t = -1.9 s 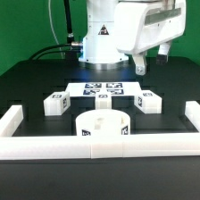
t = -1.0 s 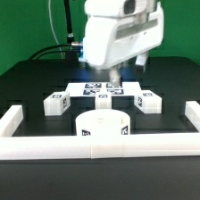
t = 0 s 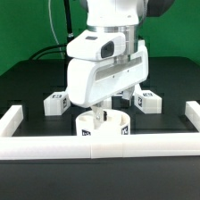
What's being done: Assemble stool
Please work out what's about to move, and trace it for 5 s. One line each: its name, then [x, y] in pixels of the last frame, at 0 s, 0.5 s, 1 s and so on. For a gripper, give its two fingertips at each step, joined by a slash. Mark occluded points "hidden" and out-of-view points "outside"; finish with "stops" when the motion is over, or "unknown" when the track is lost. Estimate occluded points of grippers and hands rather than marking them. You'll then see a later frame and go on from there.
round white stool seat: [103, 125] [103, 125] [104, 125] [122, 125] [141, 125] [158, 125] [172, 126] [175, 126] stops
gripper: [103, 119]/[122, 108] [107, 117]/[118, 111] [108, 117]/[117, 112] [132, 117]/[139, 112] [138, 117]/[145, 112] [170, 116]/[174, 111] [175, 118]/[178, 112] [174, 122]/[179, 110] [173, 123]/[179, 110] [161, 101]/[172, 91] [151, 103]/[172, 95]

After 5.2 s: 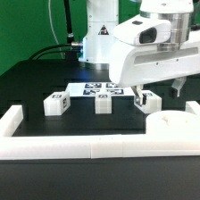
white tagged stool leg: [148, 101] [148, 101] [148, 101] [148, 101] [148, 101] [148, 101] [148, 101] [148, 101] [151, 80] [157, 78] [167, 68]
gripper: [144, 104]/[170, 97] [144, 105]/[173, 100] [138, 97]/[168, 93] [137, 95]/[166, 91] [138, 99]/[167, 95] [137, 104]/[164, 101] [143, 105]/[159, 102] [144, 104]/[158, 102] [147, 83]/[162, 81] [152, 80]/[168, 78] [164, 59]/[181, 57]

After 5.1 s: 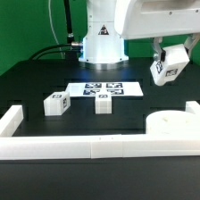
white tagged stool leg: [169, 65] [177, 70] [184, 75] [195, 85] [192, 94] [194, 100] [198, 98] [198, 100] [197, 104] [197, 106] [196, 107]
gripper: [163, 60]/[180, 58] [179, 60]/[196, 59] [180, 63]/[196, 63] [187, 72]/outside [188, 81]/outside [191, 88]/outside [196, 84]/outside [194, 86]/outside [192, 93]/outside [193, 93]/outside [186, 93]/outside

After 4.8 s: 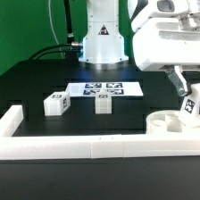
gripper: [192, 93]/outside [185, 93]/outside [186, 88]/outside [182, 81]/outside [187, 80]/outside [183, 86]/outside [193, 87]/outside outside/[198, 80] outside/[192, 93] outside/[194, 96] [195, 103]/[193, 97]

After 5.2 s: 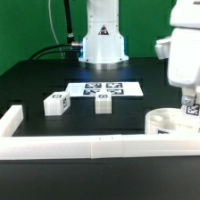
white tagged stool leg: [194, 108] [191, 108] [191, 108] [191, 108] [190, 108] [191, 108] [188, 107] stops
gripper: [189, 103]/[194, 97] [184, 102]/[197, 98] [179, 102]/[198, 101] [181, 100]/outside [188, 99]/outside [193, 100]/[198, 106] [197, 97]/outside [191, 79]/outside [184, 83]/outside [181, 87]/outside [185, 91]/outside

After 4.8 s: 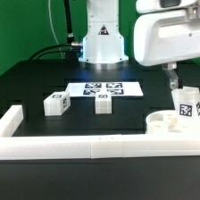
white tagged stool leg: [187, 107] [187, 107] [187, 107] [187, 108] [188, 109] [190, 109] [194, 109] [198, 109] stops
gripper: [181, 87]/outside [177, 103]/[195, 94] [180, 103]/[192, 98] [177, 103]/[195, 100] [180, 101]/outside [184, 99]/outside [198, 99]/outside outside outside [198, 86]/outside [186, 87]/outside

